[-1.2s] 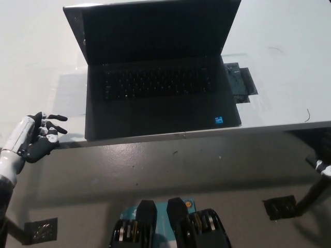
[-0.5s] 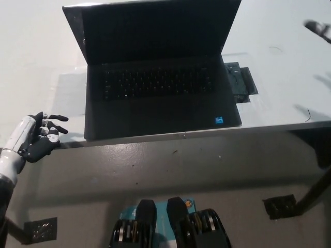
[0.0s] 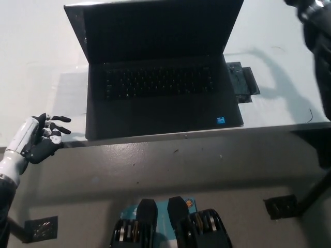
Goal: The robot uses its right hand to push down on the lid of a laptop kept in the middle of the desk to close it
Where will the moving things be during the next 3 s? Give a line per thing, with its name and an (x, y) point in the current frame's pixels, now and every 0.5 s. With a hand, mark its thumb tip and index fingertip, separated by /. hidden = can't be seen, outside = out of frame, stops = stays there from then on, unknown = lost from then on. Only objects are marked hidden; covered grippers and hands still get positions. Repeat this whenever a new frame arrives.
dark grey laptop: (158, 67) (158, 67) (157, 68) (159, 77) (161, 90) (159, 96) (158, 96)
left robot hand: (56, 130)/(71, 120) (59, 131)/(74, 121) (61, 129)/(76, 120) (61, 127)/(76, 117) (61, 125)/(76, 114) stops
right robot hand: outside (173, 13)/(181, 0) (177, 32)/(184, 0) (182, 54)/(189, 1) (198, 95)/(210, 33) (209, 138)/(229, 87) (207, 146)/(230, 100)

